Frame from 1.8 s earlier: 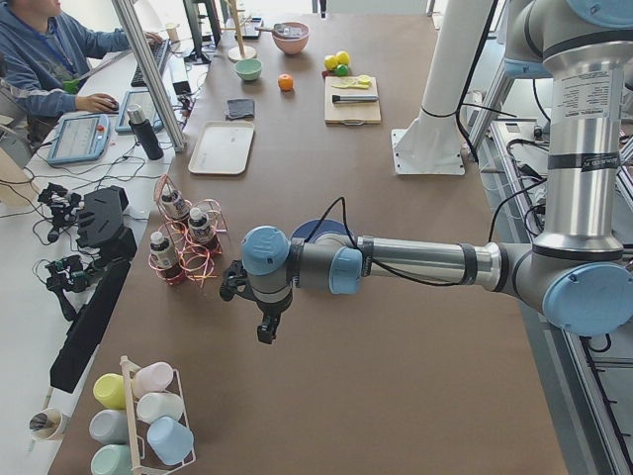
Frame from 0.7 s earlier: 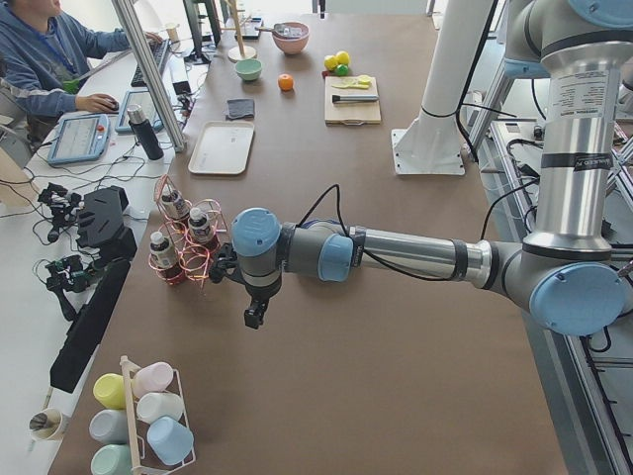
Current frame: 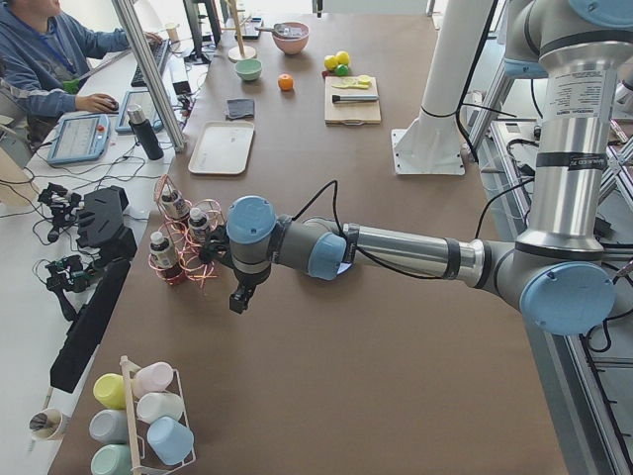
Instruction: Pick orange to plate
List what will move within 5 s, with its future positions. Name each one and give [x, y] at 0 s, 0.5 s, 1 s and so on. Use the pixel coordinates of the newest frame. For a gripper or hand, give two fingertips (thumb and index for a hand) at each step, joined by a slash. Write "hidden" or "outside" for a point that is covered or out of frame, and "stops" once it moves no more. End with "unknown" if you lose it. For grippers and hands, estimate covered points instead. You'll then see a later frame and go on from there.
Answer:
blue plate: [323, 247] [323, 247] [323, 247] [323, 247] [323, 247] [328, 245] [323, 217] [314, 181] [307, 153] [306, 144] [306, 144]
hand on the right: [151, 44]/[161, 42] [151, 44]/[161, 42] [151, 45]/[161, 43] [150, 46]/[161, 45] [153, 48]/[164, 46] [153, 48]/[165, 47] [153, 48]/[165, 47] [153, 48]/[164, 46] [153, 47]/[164, 46] [151, 48]/[161, 47] [136, 49]/[146, 50]
robot's left gripper: [244, 307]/[262, 276] [249, 273]/[266, 246] [283, 281]/[295, 255] [301, 288]/[309, 263] [311, 290]/[319, 267] [318, 281]/[320, 276] [320, 266]/[320, 264] [305, 215]/[305, 213] [302, 175]/[303, 174] [304, 166]/[304, 165] [298, 163]/[299, 156]
robot's right gripper: [317, 17]/[315, 8] [304, 28]/[302, 18] [301, 43]/[300, 33] stops

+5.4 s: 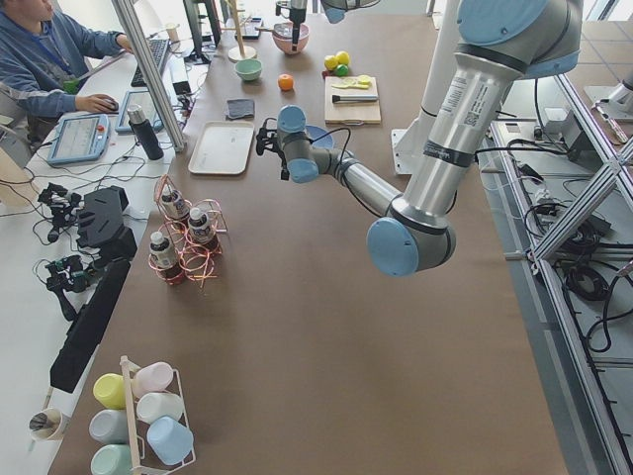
orange: [286, 83] [286, 83] [286, 83] [285, 87] [285, 91] [291, 107] [301, 130] [305, 139] stops
hand on the right: [126, 49]/[133, 51] [127, 60]/[133, 67] stops
robot's left gripper: [284, 179]/[288, 158] [264, 224]/[273, 198] [261, 242]/[271, 215] [260, 242]/[271, 215] [260, 242]/[271, 215] [261, 243]/[272, 216] [263, 247]/[274, 220] [266, 250]/[276, 223] [262, 266]/[274, 238] [263, 327]/[278, 295] [276, 351]/[291, 317]
robot's right gripper: [291, 51]/[292, 42] [282, 67]/[283, 58] [278, 81]/[280, 71] [282, 87]/[283, 76] [281, 92]/[283, 84] [279, 114]/[284, 105] [295, 140]/[301, 129] [299, 148]/[306, 136] [290, 139]/[298, 126] [282, 118]/[289, 106] [277, 83]/[281, 72]

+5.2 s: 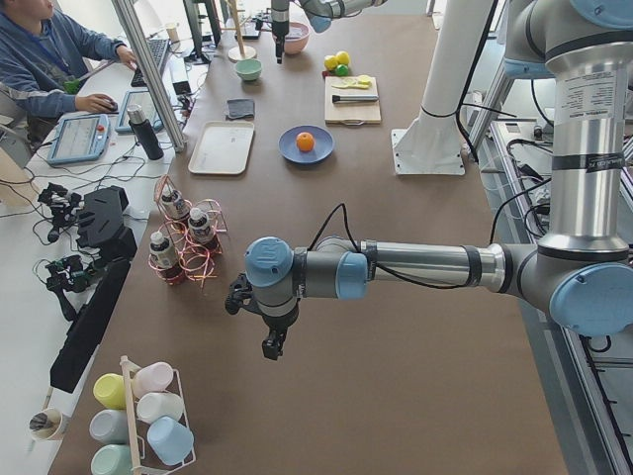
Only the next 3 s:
robot's right gripper: [278, 61]/[280, 50] [292, 22]/[290, 12] [310, 7]/outside [318, 10]/outside stops

